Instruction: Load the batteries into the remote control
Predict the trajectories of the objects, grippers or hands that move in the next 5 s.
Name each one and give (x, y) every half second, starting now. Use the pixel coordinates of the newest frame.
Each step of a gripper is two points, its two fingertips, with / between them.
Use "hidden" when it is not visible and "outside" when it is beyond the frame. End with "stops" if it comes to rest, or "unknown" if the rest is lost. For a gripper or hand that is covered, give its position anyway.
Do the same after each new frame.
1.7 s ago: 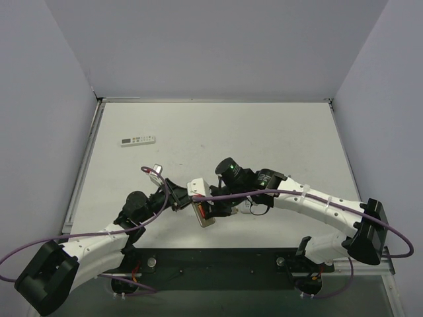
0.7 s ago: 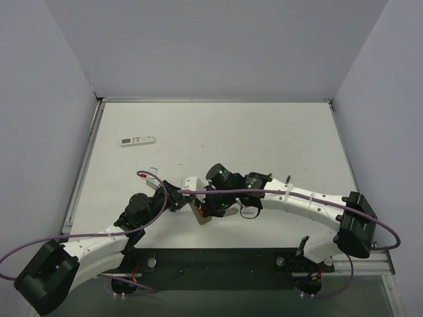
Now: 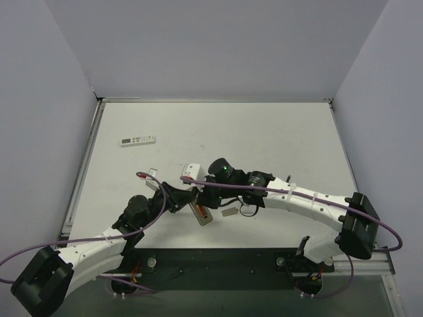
grey-beige remote control: (200, 207) (196, 206) (193, 206) (192, 206) (192, 207) (192, 206) (191, 205) (190, 205) (190, 206) stops
red-orange battery: (200, 211) (197, 211) (194, 211) (192, 211) (192, 211) (192, 210) (191, 210) (191, 209) (190, 211) stops
red-orange battery: (267, 178) (267, 178) (267, 178) (267, 178) (267, 178) (268, 194) stops
robot's left gripper: (196, 194)/(198, 193) (190, 192)/(192, 190) (189, 194)/(191, 193) (188, 194)/(190, 193) (189, 195)/(191, 194) (188, 194)/(190, 193) (188, 193)/(190, 192) (186, 193)/(188, 192) (186, 193)/(188, 193) stops
robot's right gripper: (197, 202)/(198, 201) (243, 174)/(257, 164) (257, 180)/(273, 177) (260, 181)/(272, 178) (263, 180)/(270, 179) (265, 194)/(273, 196) (260, 195)/(275, 199) (259, 184)/(277, 178) (266, 192)/(273, 182) (263, 199)/(268, 191) (265, 200)/(267, 195)

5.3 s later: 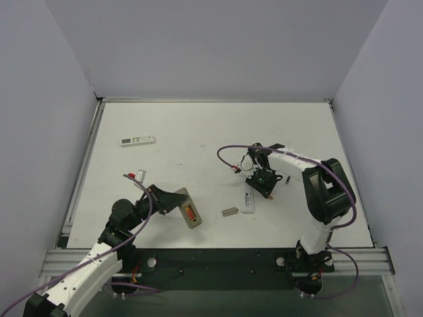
grey-beige remote control: (188, 208) (188, 205) (188, 201) (186, 198) (185, 197) (184, 196) (184, 197) (185, 197) (185, 198) (185, 201) (174, 198)
red-orange battery: (189, 213) (189, 209) (188, 206) (187, 202) (187, 202) (186, 201) (186, 201) hidden (187, 202) (186, 206) (177, 202)
red-orange battery: (268, 196) hidden hidden (196, 194) (191, 199) (189, 199) hidden hidden (227, 254) stops
robot's left gripper: (185, 196)/(187, 195) (185, 196)/(187, 195) (184, 189)/(185, 188) (180, 185)/(181, 184) (180, 184)/(181, 184) (180, 184)/(180, 183) (180, 185)/(181, 184) (180, 185)/(180, 184) (180, 186)/(181, 185) (180, 191)/(182, 189) (168, 187)/(171, 186)
robot's right gripper: (266, 197)/(267, 196) (260, 188)/(260, 187) (210, 186)/(211, 185) (193, 194)/(193, 194) (188, 198)/(189, 197) (186, 195)/(187, 194) (185, 198)/(186, 197) (184, 202)/(185, 199) (195, 197)/(202, 190) (231, 233)/(240, 225) (230, 254)/(234, 248)

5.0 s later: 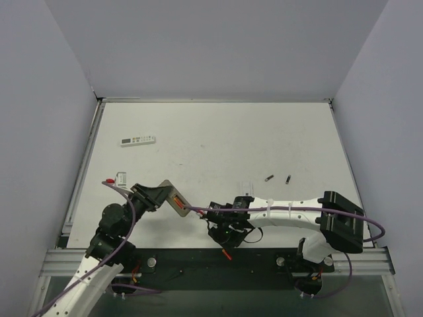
grey-beige remote control: (174, 198) (153, 198) (153, 200) (152, 201) (144, 202) (146, 203) (149, 203) (152, 204) (152, 205) stops
red-orange battery: (177, 202) (157, 201) (157, 203) (156, 206) (148, 207) (150, 207) (153, 208) (156, 208) (156, 210) stops
red-orange battery: (227, 254) (227, 254) hidden hidden hidden hidden (224, 201) stops
robot's left gripper: (169, 188)/(171, 186) (144, 189)/(147, 186) (143, 191)/(147, 188) (143, 193)/(147, 190) (134, 193)/(139, 191) (136, 194)/(141, 191) (141, 194)/(145, 192) (145, 194)/(149, 192) stops
robot's right gripper: (230, 254)/(235, 248) (226, 258)/(228, 255) (226, 247)/(226, 247) (217, 203)/(217, 203) (225, 203)/(224, 201) (226, 205)/(223, 187) (219, 187)/(241, 177) (217, 187)/(235, 193) (218, 191)/(226, 196) (221, 196)/(227, 200) (225, 200)/(228, 203)

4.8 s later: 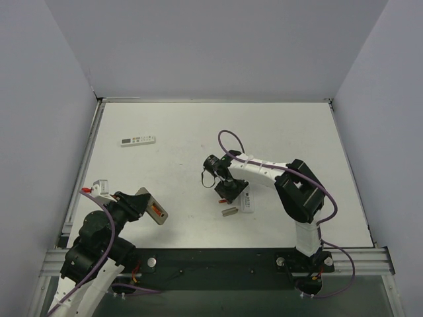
grey-beige remote control: (152, 206) (160, 208) (170, 207) (178, 202) (178, 198) (177, 196) (177, 196) (178, 197) (180, 199) (186, 204) (189, 207)
red-orange battery: (155, 211) (163, 213) (172, 212) (180, 207) (180, 202) (179, 201) (179, 200) (180, 201) (182, 203) (187, 209) (190, 211)
red-orange battery: (224, 201) (224, 199) (219, 190) (200, 184) (181, 197) (181, 198) (182, 199) (182, 198) (184, 201) (189, 207) (192, 210)
robot's left gripper: (145, 196)/(149, 194) (146, 196)/(151, 194) (166, 199)/(169, 197) (171, 189)/(172, 188) (172, 187)/(172, 185) (171, 186)/(172, 184) (172, 186)/(172, 184) (172, 186)/(173, 185) (174, 187)/(174, 186) (183, 193)/(183, 191) (187, 194)/(187, 193)
robot's right gripper: (224, 199)/(228, 202) (226, 201)/(226, 201) (223, 187)/(224, 187) (202, 172)/(202, 171) (178, 195)/(178, 194) (179, 194)/(180, 193) (180, 194)/(180, 193) (180, 198)/(182, 194) (183, 202)/(190, 188) (196, 207)/(196, 193) (191, 206)/(189, 200)

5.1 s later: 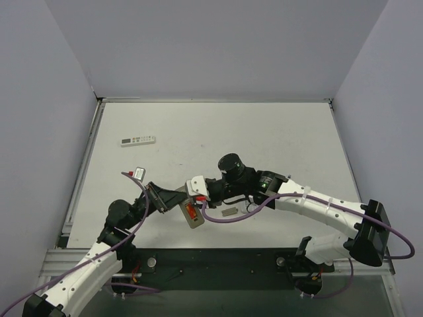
red-orange battery: (192, 211) (193, 211) (194, 211) (193, 207) (192, 202) (190, 204) (187, 208) (186, 209) (186, 210) (186, 209) (187, 205)
robot's left gripper: (187, 194)/(188, 193) (188, 194)/(188, 193) (188, 194)/(189, 193) (189, 193)/(189, 192) (186, 187)/(187, 186) (183, 187)/(185, 186) (178, 194)/(181, 193) (177, 196)/(180, 195) (177, 196)/(180, 195) (177, 196)/(180, 194) (178, 191)/(180, 190)
robot's right gripper: (190, 204)/(189, 199) (190, 207)/(189, 203) (189, 206)/(188, 205) (188, 206)/(188, 206) (194, 209)/(194, 209) (206, 203)/(211, 185) (222, 211)/(236, 205) (228, 215)/(237, 203) (233, 219)/(235, 209) (234, 217)/(234, 216) (229, 212)/(229, 211)

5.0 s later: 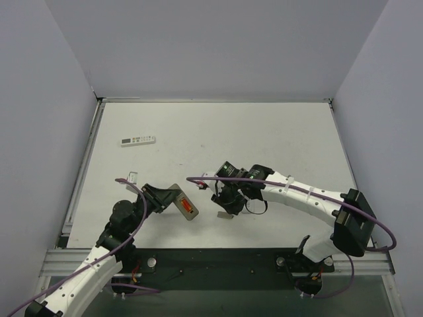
grey-beige remote control: (183, 202) (178, 200) (178, 200) (180, 197) (183, 195) (189, 196) (192, 196) (194, 197) stops
red-orange battery: (185, 206) (181, 204) (180, 204) (183, 201) (185, 198) (191, 200) (194, 200) (196, 201) stops
red-orange battery: (187, 205) (183, 203) (182, 203) (185, 199) (187, 197) (193, 198) (196, 199) (198, 200) stops
robot's left gripper: (178, 191)/(180, 190) (172, 190)/(174, 189) (171, 192)/(173, 190) (173, 188)/(175, 186) (177, 185)/(178, 183) (184, 187)/(185, 185) (186, 186)/(188, 184) stops
robot's right gripper: (229, 213)/(230, 210) (229, 218)/(231, 210) (229, 218)/(229, 215) (225, 212)/(225, 208) (206, 203)/(207, 200) (205, 201)/(207, 198) (204, 203)/(206, 200) stops

